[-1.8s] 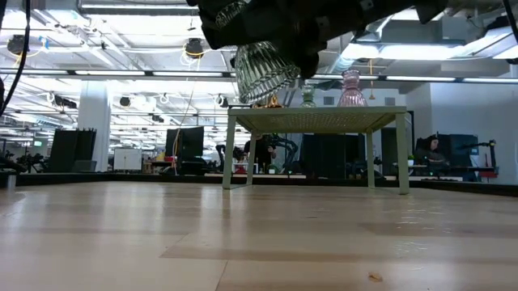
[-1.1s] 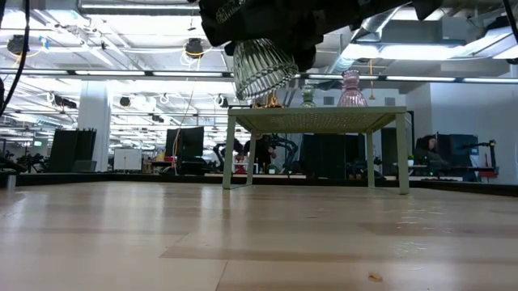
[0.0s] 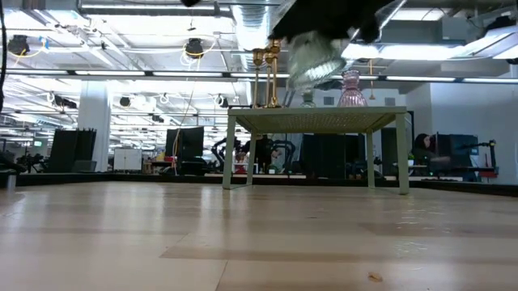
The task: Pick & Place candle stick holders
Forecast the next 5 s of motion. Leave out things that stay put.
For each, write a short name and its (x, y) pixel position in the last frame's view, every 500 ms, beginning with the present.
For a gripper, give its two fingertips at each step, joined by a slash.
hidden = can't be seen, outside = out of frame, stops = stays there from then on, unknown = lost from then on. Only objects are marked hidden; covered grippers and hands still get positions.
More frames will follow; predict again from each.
clear ribbed glass candle holder: (311, 50) (313, 46) (304, 65) (308, 81) (312, 88) (308, 89) (307, 89) stops
robot's right gripper: (273, 39)/(281, 44) (290, 36)/(301, 40) (288, 56)/(298, 59) (293, 76)/(303, 78) (296, 87)/(306, 88) (293, 91)/(307, 92) (289, 89)/(308, 89) (284, 72)/(301, 70) (285, 74)/(305, 71) (283, 72)/(304, 68) (276, 59)/(298, 57)

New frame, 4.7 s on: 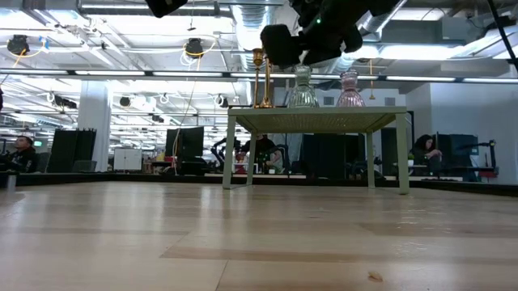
robot's right gripper: (280, 68)/(302, 65) (283, 64)/(299, 62) (295, 90)/(295, 90) (288, 91)/(288, 91) (308, 9)/(308, 9) outside outside outside outside stops

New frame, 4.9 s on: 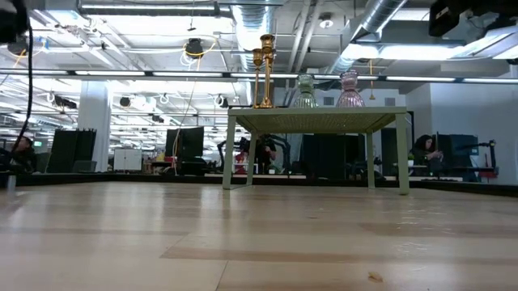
robot's left gripper: outside outside outside outside outside outside outside (114, 38)/(114, 37) (120, 47)/(120, 47) (127, 83)/(126, 83) (110, 84)/(110, 84)
robot's right gripper: outside outside outside outside outside outside outside (415, 36)/(415, 36) (415, 58)/(415, 58) (416, 65)/(416, 65) (409, 78)/(409, 78)

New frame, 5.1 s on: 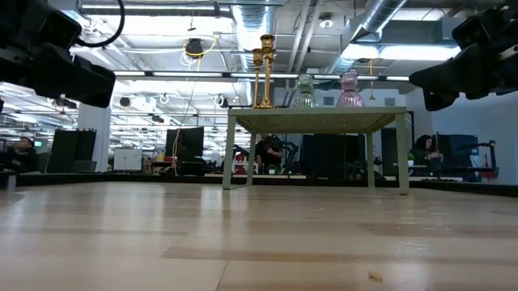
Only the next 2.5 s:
robot's left gripper: (110, 86)/(110, 86) (110, 93)/(109, 93) (113, 72)/(113, 71) stops
robot's right gripper: (410, 81)/(410, 81) (411, 79)/(411, 79) (419, 42)/(419, 42) (422, 41)/(422, 41) (417, 45)/(417, 45) (417, 46)/(417, 46)

